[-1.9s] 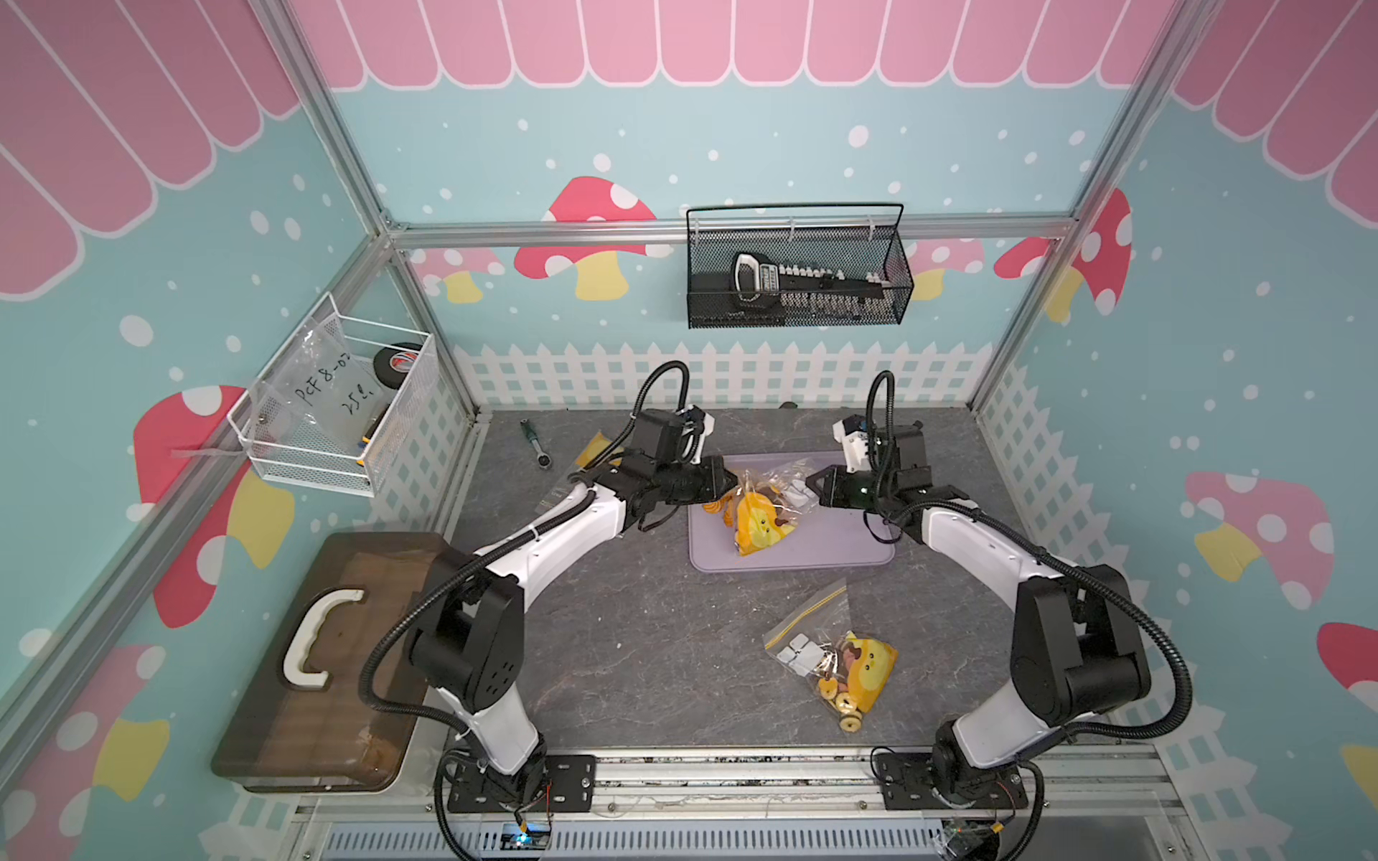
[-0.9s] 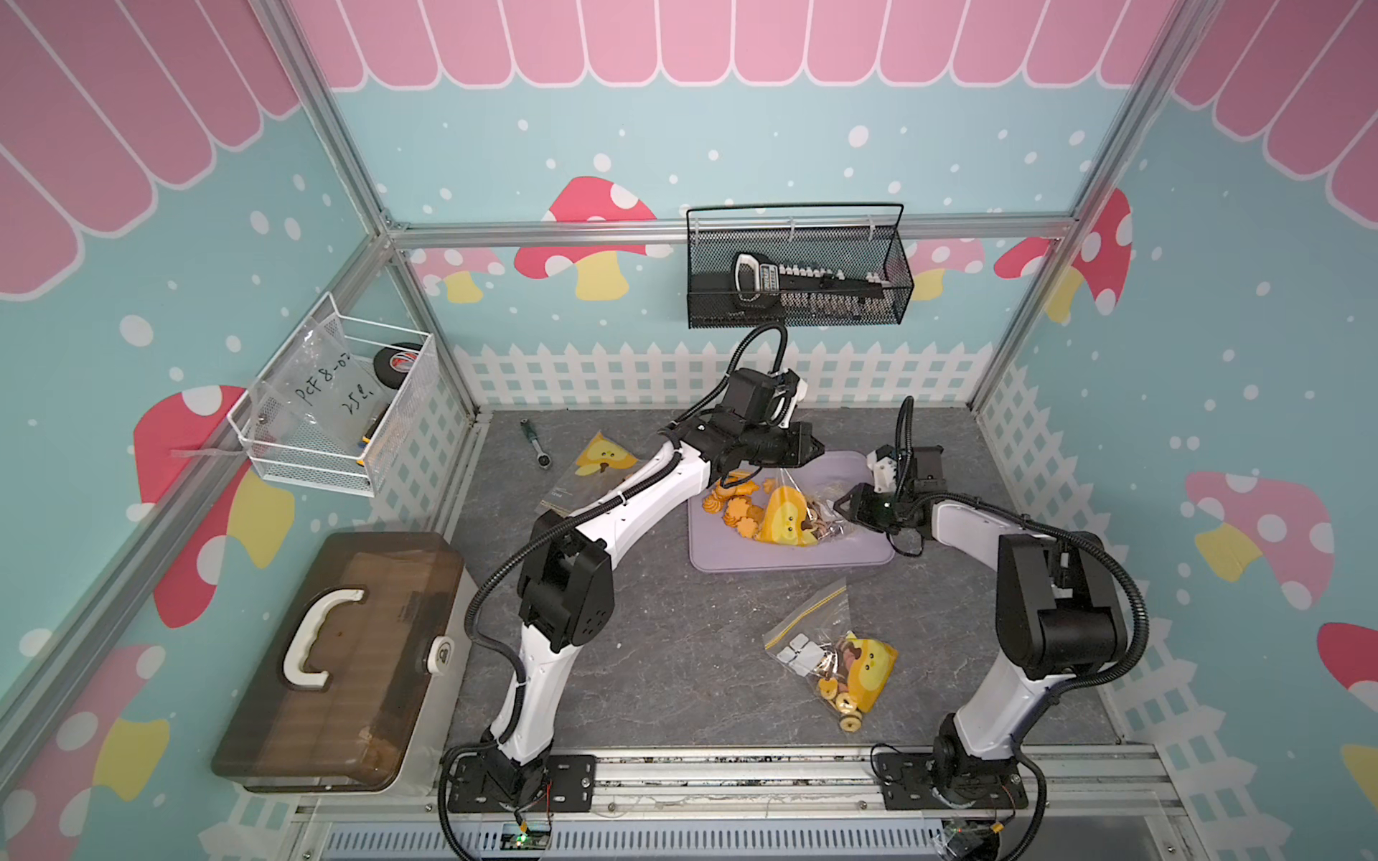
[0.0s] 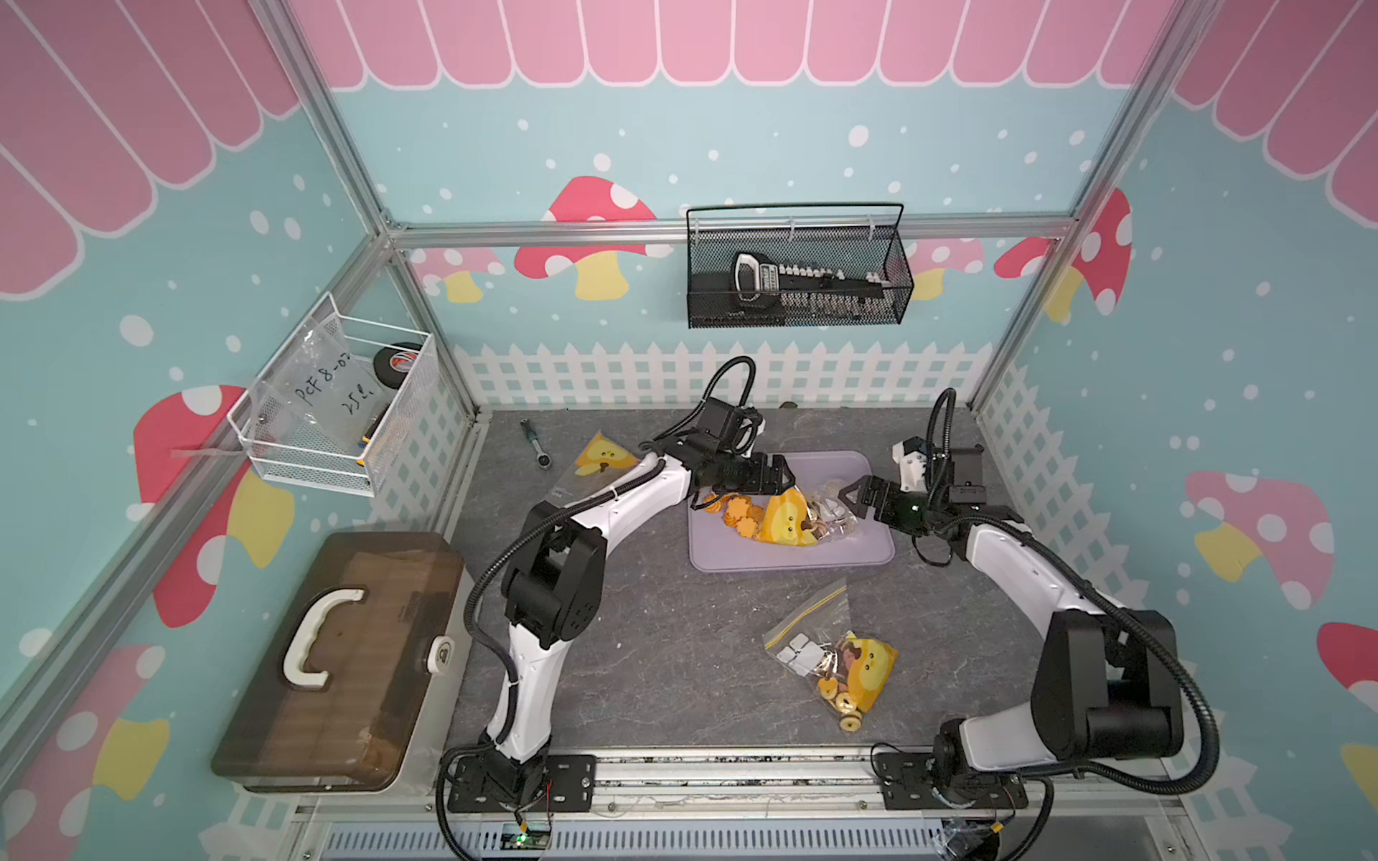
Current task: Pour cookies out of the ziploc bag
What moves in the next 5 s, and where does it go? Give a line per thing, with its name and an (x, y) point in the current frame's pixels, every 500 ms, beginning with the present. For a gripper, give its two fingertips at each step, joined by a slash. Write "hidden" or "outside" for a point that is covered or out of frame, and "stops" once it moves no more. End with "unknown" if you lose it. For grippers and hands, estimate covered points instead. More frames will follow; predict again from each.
ziploc bag with yellow print: (805, 514) (805, 513) (804, 504) (815, 498) (830, 497) (833, 493) (835, 491) (832, 500) (835, 503) (851, 487) (800, 489)
pink and brown cookies: (812, 517) (812, 515) (813, 509) (826, 505) (845, 506) (844, 504) (844, 504) (835, 515) stops
robot's left gripper: (753, 482)/(793, 482) (767, 497)/(784, 498) (788, 484)/(788, 484) (815, 460)/(815, 460) (830, 467)/(830, 467) (835, 456)/(835, 456) (840, 458)/(840, 458) (850, 464)/(850, 464) (853, 459)/(853, 459) (858, 442)/(858, 442) (814, 459)/(814, 459)
robot's right gripper: (841, 494)/(880, 509) (856, 498)/(898, 512) (859, 515)/(902, 530) (861, 527)/(904, 543) (875, 529)/(919, 547) stops

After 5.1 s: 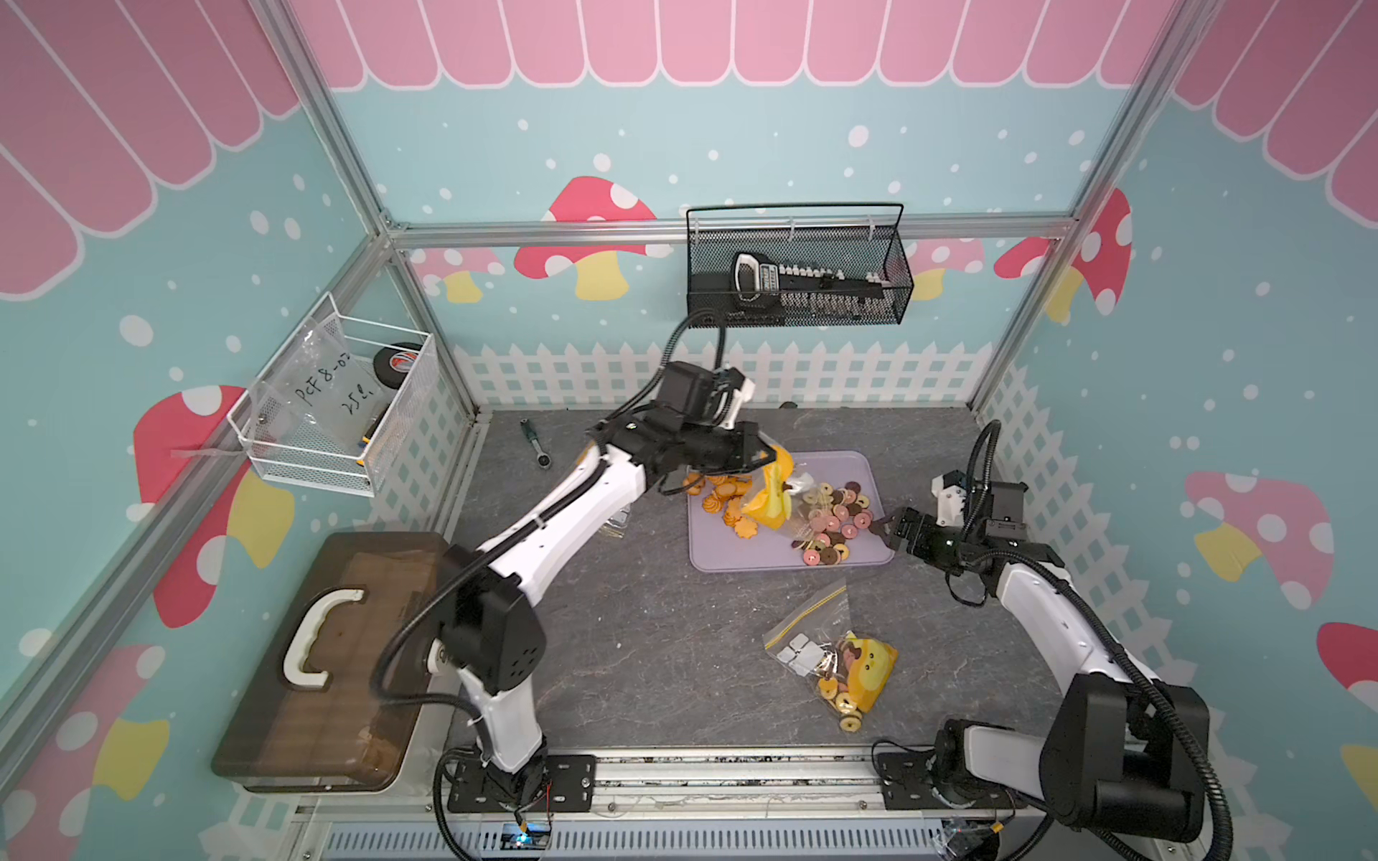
ziploc bag with yellow print: (777, 491) (640, 575) (618, 610) (602, 600) (595, 585) (591, 581) stops
robot's left gripper: (770, 456)/(770, 456) (621, 555)/(621, 555) (559, 591)/(607, 565) (554, 571)/(605, 549) (609, 559)/(663, 554) (736, 590)/(783, 598) (787, 623)/(816, 631) (800, 627)/(800, 627) (779, 598)/(790, 600) (725, 584)/(759, 584) (689, 590)/(724, 584)
robot's right gripper: (876, 525)/(919, 544) (875, 521)/(916, 541) (875, 521)/(917, 540) (878, 527)/(921, 547) (877, 538)/(921, 558) (867, 558)/(910, 576) (852, 587)/(898, 599) (842, 609)/(894, 610) (816, 622)/(867, 610) (794, 615)/(842, 597) (795, 615)/(819, 605)

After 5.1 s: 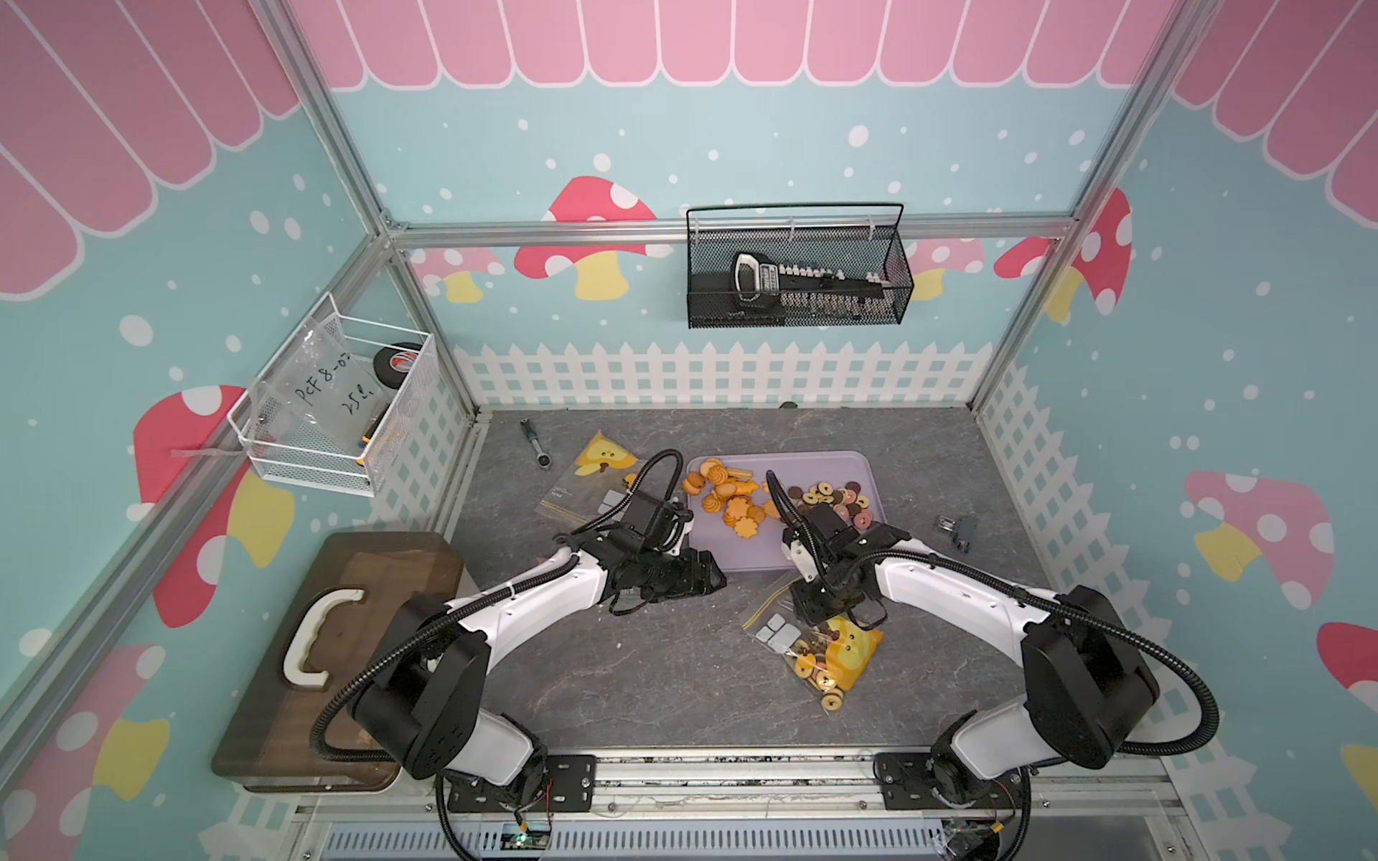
robot's left gripper: (690, 589)/(725, 583) (699, 593)/(732, 586) (738, 592)/(767, 587) (757, 596)/(781, 600) (784, 592)/(803, 606) (803, 608)/(813, 619) (811, 611)/(813, 613) (801, 607)/(801, 607) stops
robot's right gripper: (797, 614)/(816, 606) (806, 605)/(810, 604) (811, 602)/(814, 600) (827, 597)/(829, 596) (820, 600)/(823, 599) (822, 599)/(825, 598) (825, 598)/(827, 597) (828, 596)/(831, 595) (835, 595)/(838, 594) (840, 587)/(851, 585) (829, 568)/(857, 566)

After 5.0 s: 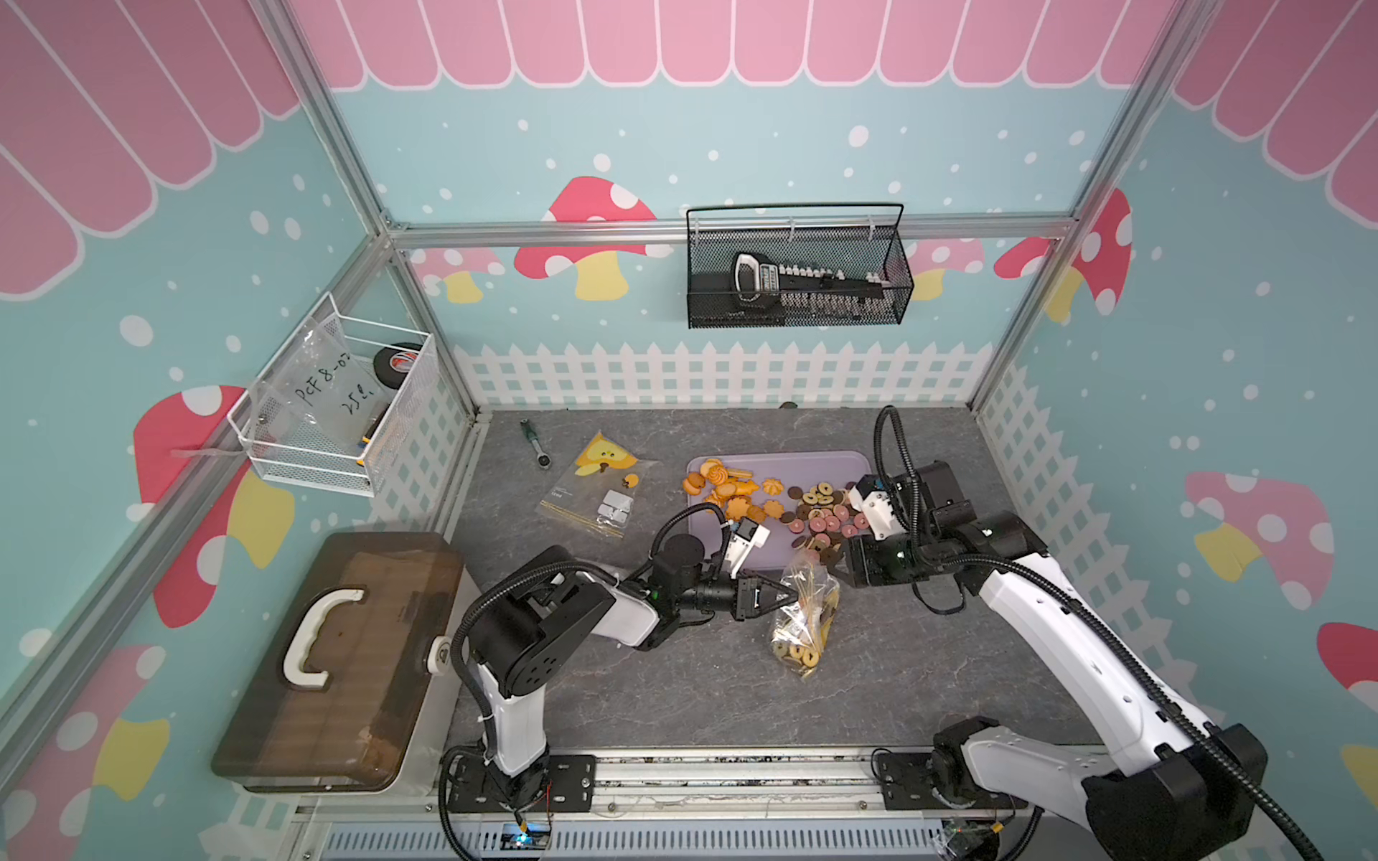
ziploc bag of yellow ring cookies: (805, 613) (804, 615) (803, 614) (803, 613) (806, 603) (807, 601) (807, 609) (807, 609) (808, 608) (819, 596) (847, 582)
robot's left gripper: (797, 598)/(797, 598) (797, 599)/(797, 599) (796, 601)/(796, 601) (796, 601)/(796, 601) (804, 586)/(804, 586) (810, 583)/(810, 583) (812, 589)/(812, 589) (811, 589)/(811, 589) (811, 589)/(811, 589) (811, 585)/(811, 585) (819, 565)/(825, 572)
robot's right gripper: (829, 568)/(857, 566) (813, 574)/(829, 575) (806, 573)/(817, 575) (805, 579)/(808, 579) (835, 568)/(838, 568) (840, 566)/(854, 566) (824, 561)/(838, 563) (815, 567)/(829, 570) (817, 579)/(820, 580) (850, 569)/(853, 569) (880, 553)/(884, 553)

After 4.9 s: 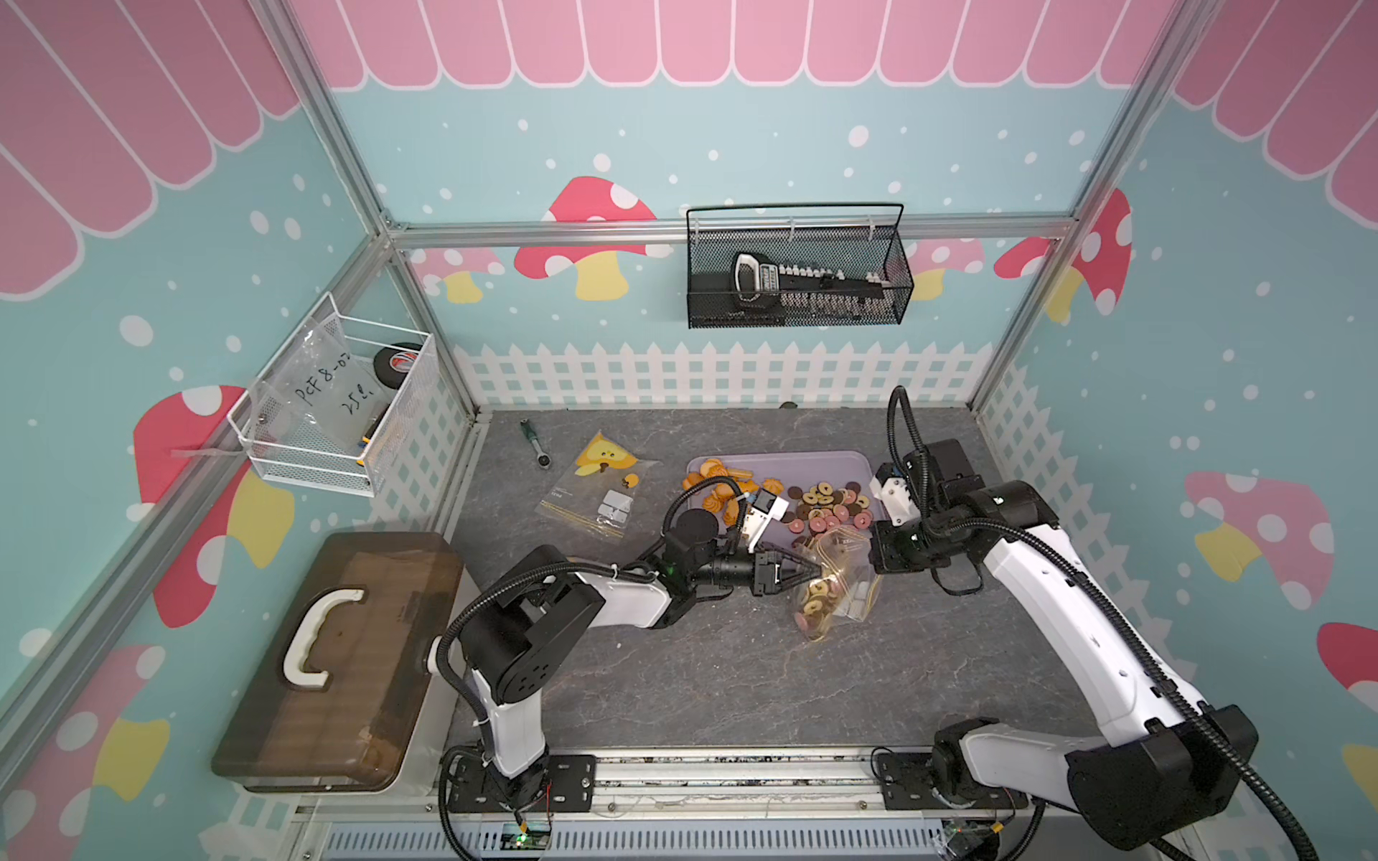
ziploc bag of yellow ring cookies: (833, 583) (900, 579) (844, 598) (838, 607) (833, 613) (834, 614) (835, 615) (835, 617) (830, 614) (820, 604) (814, 591)
robot's left gripper: (818, 570)/(821, 573) (804, 563)/(824, 572) (742, 560)/(785, 568) (734, 557)/(776, 567) (773, 573)/(810, 588) (782, 621)/(818, 632) (802, 611)/(836, 619) (828, 640)/(852, 646) (846, 634)/(846, 634) (789, 553)/(789, 553) (806, 545)/(806, 545)
robot's right gripper: (872, 558)/(875, 558) (902, 550)/(906, 549) (856, 566)/(859, 566) (820, 557)/(841, 556) (856, 548)/(914, 548) (867, 560)/(925, 562) (873, 569)/(931, 572) (877, 568)/(935, 573) (878, 570)/(934, 575) (861, 570)/(912, 577) (865, 566)/(919, 572)

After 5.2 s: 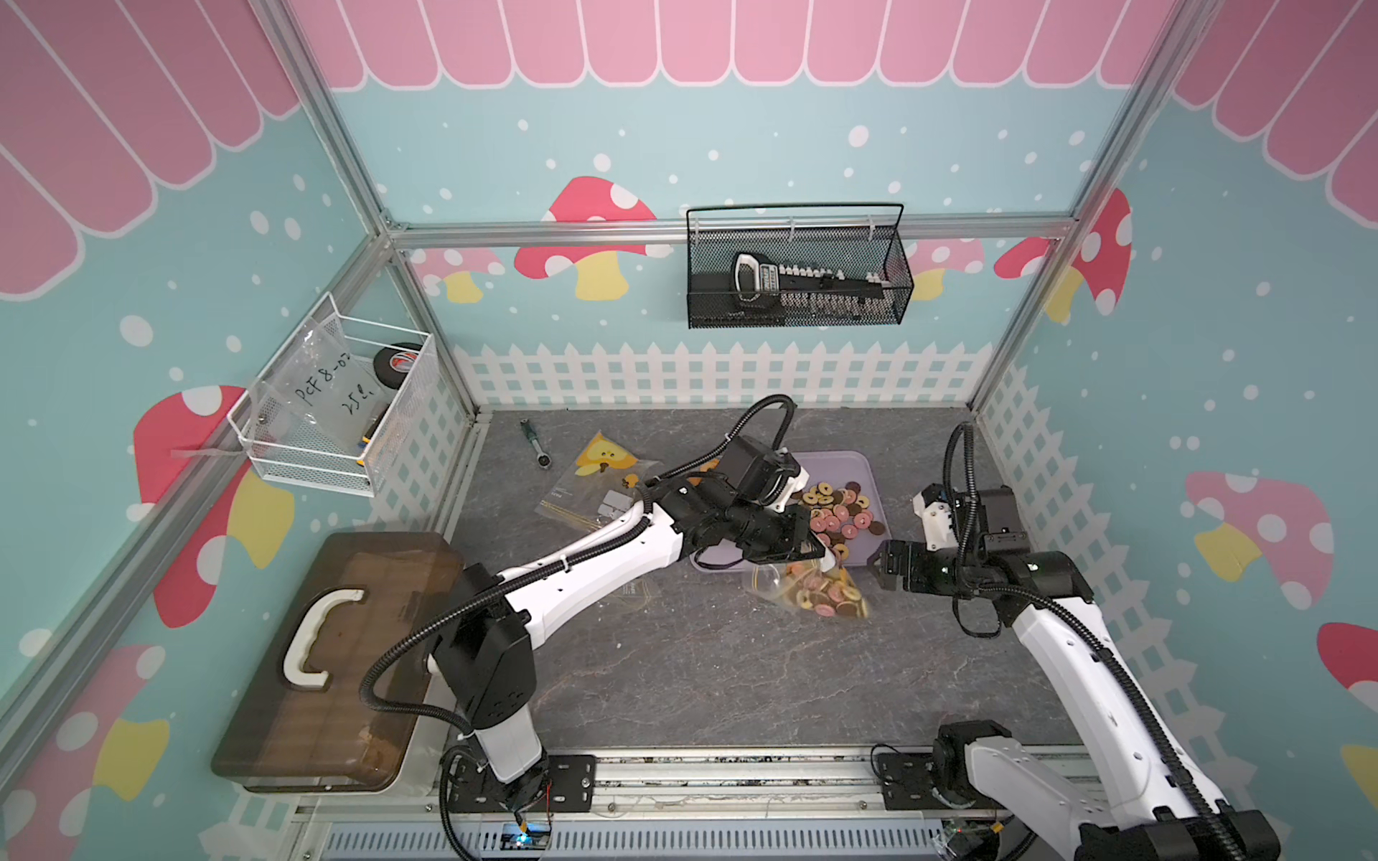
ziploc bag of yellow ring cookies: (812, 585) (731, 561) (758, 557) (761, 572) (746, 584) stops
robot's left gripper: (821, 551)/(821, 551) (751, 533)/(751, 533) (782, 515)/(782, 515) (727, 564)/(727, 564) (723, 555)/(723, 555) (721, 551)/(721, 551) (721, 550)/(721, 550) stops
robot's right gripper: (870, 563)/(925, 569) (865, 565)/(919, 571) (861, 563)/(913, 569) (840, 579)/(880, 586) (799, 615)/(827, 615) (773, 624)/(796, 623) (768, 630)/(785, 630) (767, 632)/(777, 632) (770, 626)/(772, 626) (777, 602)/(780, 601) (773, 623)/(792, 623)

